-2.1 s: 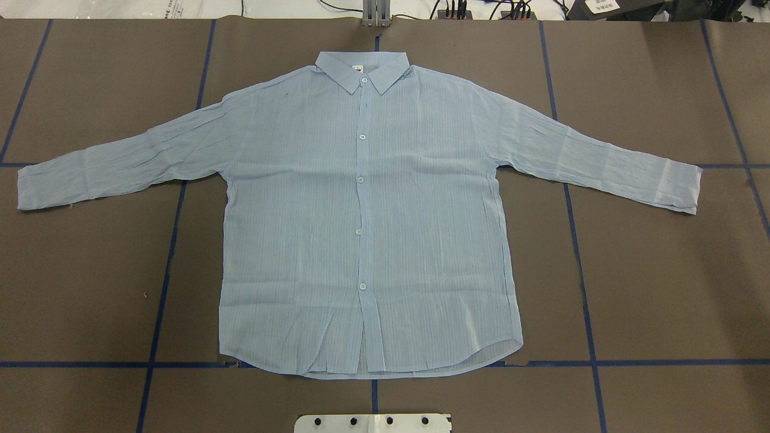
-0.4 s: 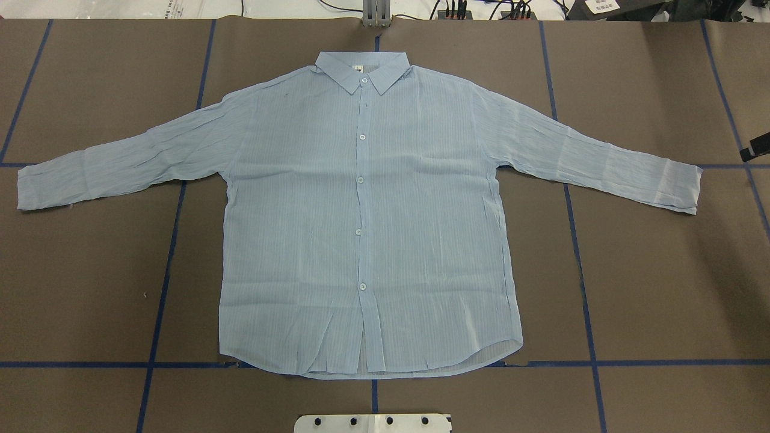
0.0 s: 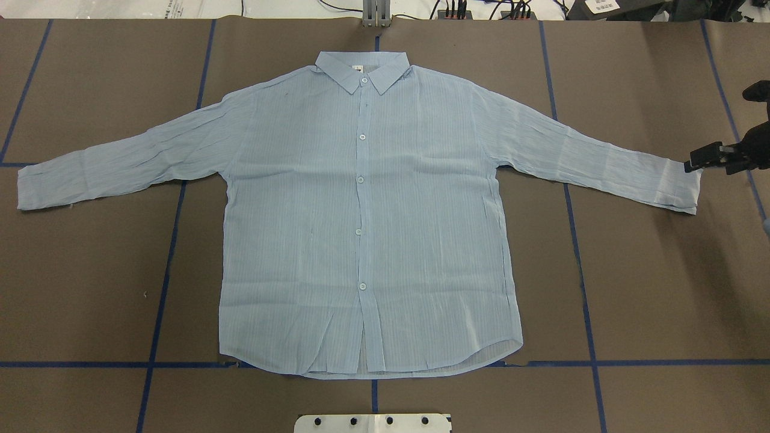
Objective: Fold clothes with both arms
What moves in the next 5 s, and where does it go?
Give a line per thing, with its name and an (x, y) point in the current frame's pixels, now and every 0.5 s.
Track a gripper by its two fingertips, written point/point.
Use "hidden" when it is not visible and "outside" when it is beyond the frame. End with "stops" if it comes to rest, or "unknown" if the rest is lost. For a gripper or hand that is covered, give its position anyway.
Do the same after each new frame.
light blue button-up shirt: (362, 212) (362, 212) (362, 212) (362, 212) (362, 212) (359, 212) (352, 212) (344, 214) (340, 216) stops
robot's right gripper: (688, 168)/(728, 169) (680, 186)/(716, 188) (679, 193)/(711, 195) (680, 198)/(699, 199) (687, 199)/(687, 199) (665, 175)/(666, 175) (579, 120)/(579, 120) (461, 106)/(462, 106) (365, 120)/(365, 120) (325, 162)/(325, 162) (290, 176)/(300, 174)

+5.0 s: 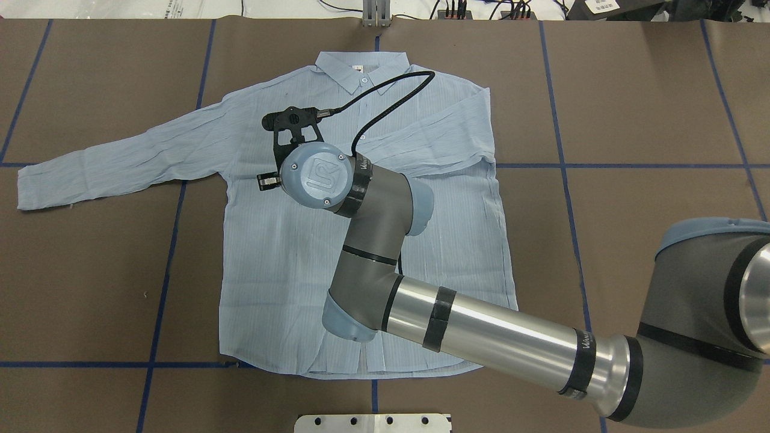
robot's left gripper: outside outside outside outside outside/(18, 174) outside/(28, 185) (5, 190)/(37, 191) (15, 196)/(45, 198) (27, 198)/(42, 199) (44, 189)/(45, 189) (80, 153)/(81, 153)
robot's right gripper: (290, 176)/(300, 174) (285, 169)/(328, 163) (382, 117)/(427, 115) (505, 85)/(549, 79) (611, 69)/(655, 63) (667, 71)/(712, 67) stops

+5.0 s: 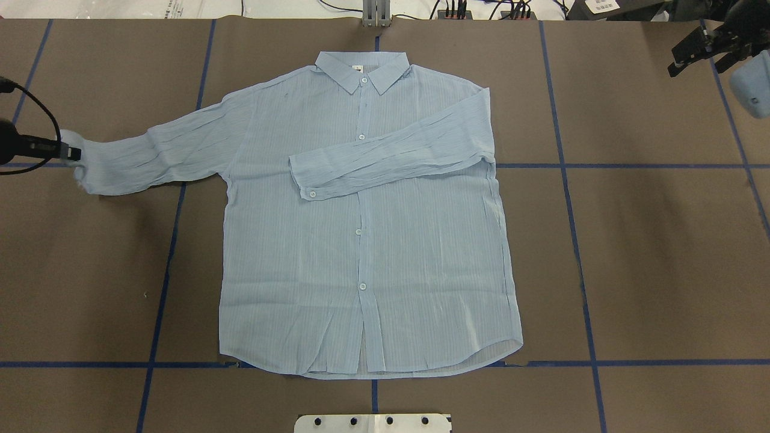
light blue button-up shirt: (345, 216) (356, 218) (363, 220) stops
robot's left gripper: (80, 153)/(81, 153) (188, 138)/(190, 138) (286, 147)/(287, 147) (347, 149)/(349, 149) (378, 169)/(379, 168) (399, 193)/(405, 191) (398, 206)/(430, 196) (366, 218)/(406, 209) (294, 237)/(337, 234) (223, 263)/(267, 262) (208, 301)/(253, 300)
robot's right gripper: (672, 73)/(716, 69) (671, 74)/(715, 70) (671, 74)/(715, 70) (669, 73)/(713, 70) (669, 76)/(713, 72) (669, 77)/(713, 74) (668, 78)/(712, 75) (628, 98)/(673, 99) (587, 171)/(635, 175) (546, 252)/(596, 260) (539, 289)/(587, 296)

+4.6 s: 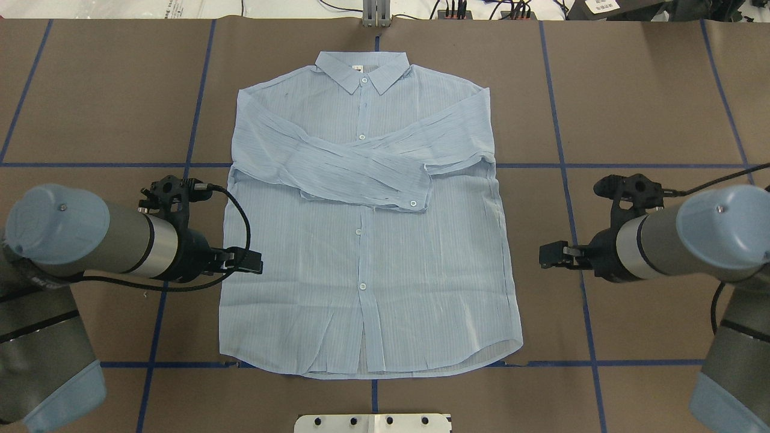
robot's left gripper: (218, 268)/(262, 267) (208, 307)/(254, 305) (216, 334)/(254, 331) (227, 344)/(243, 343) (233, 343)/(233, 343) (237, 342)/(238, 342) (243, 343)/(243, 343) stops
robot's right gripper: (544, 261)/(594, 268) (538, 291)/(586, 298) (537, 294)/(585, 300) (537, 295)/(585, 301) (538, 299)/(586, 305) (529, 310)/(576, 317) (516, 330)/(556, 336) (502, 336)/(536, 341) (503, 336)/(531, 339) (506, 337)/(528, 339) (513, 336)/(518, 336)

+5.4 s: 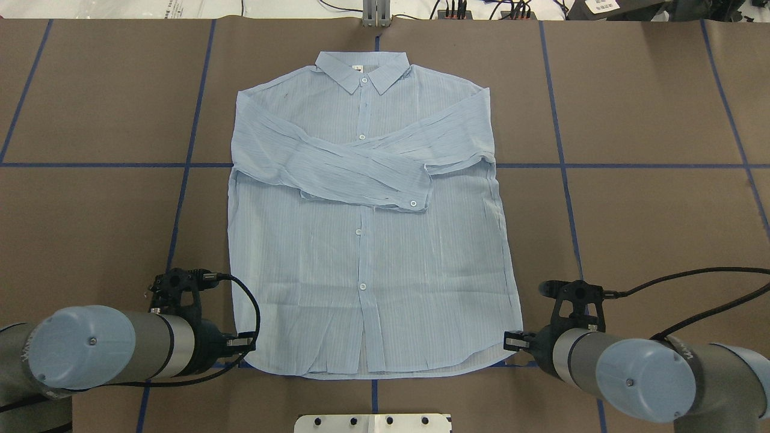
light blue button-up shirt: (371, 221) (383, 262) (397, 304) (395, 296) (395, 263) (395, 234) stops
robot's left gripper: (246, 345)/(247, 344) (248, 389)/(248, 389) outside (217, 350)/(217, 350) (233, 253)/(234, 253) (271, 206)/(271, 205) (274, 196)/(274, 196) (276, 197)/(276, 197) (272, 189)/(272, 189) (266, 186)/(272, 185) (236, 196)/(271, 195)
robot's right gripper: (519, 337)/(519, 337) (552, 387)/(552, 387) outside (578, 341)/(578, 341) (560, 230)/(560, 230) (534, 169)/(534, 169) (517, 163)/(517, 163) (516, 174)/(516, 174) (525, 180)/(525, 180) (521, 180)/(531, 182) (516, 165)/(559, 171)

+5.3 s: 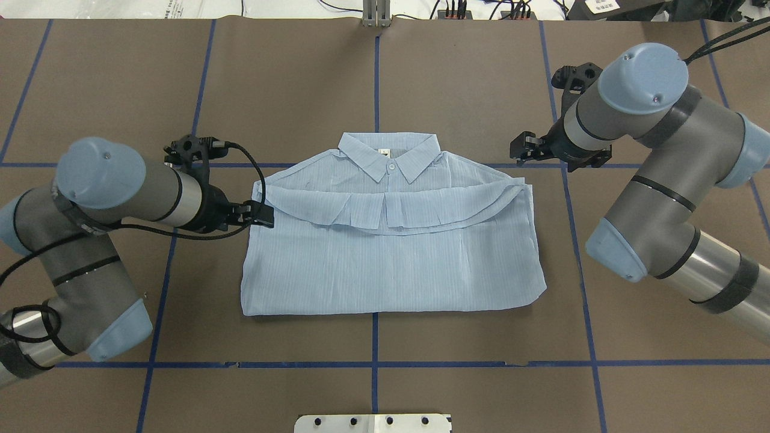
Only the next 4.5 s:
light blue button-up shirt: (393, 233) (393, 233) (393, 233) (393, 233) (374, 238) (340, 230) (314, 203) (306, 189) stops
robot's left gripper: (229, 222)/(271, 220) (241, 268)/(283, 265) (242, 295)/(282, 292) (265, 302)/(267, 302) (227, 288)/(228, 288) (190, 195)/(190, 195) (204, 105)/(205, 105) (192, 76)/(214, 80) (171, 85)/(213, 91) (170, 88)/(211, 94)
robot's right gripper: (520, 162)/(566, 167) (519, 161)/(565, 166) (520, 161)/(566, 166) (519, 161)/(566, 166) (517, 161)/(564, 166) (512, 162)/(559, 167) (502, 162)/(548, 167) (468, 167)/(514, 176) (412, 168)/(454, 185) (392, 177)/(424, 195)

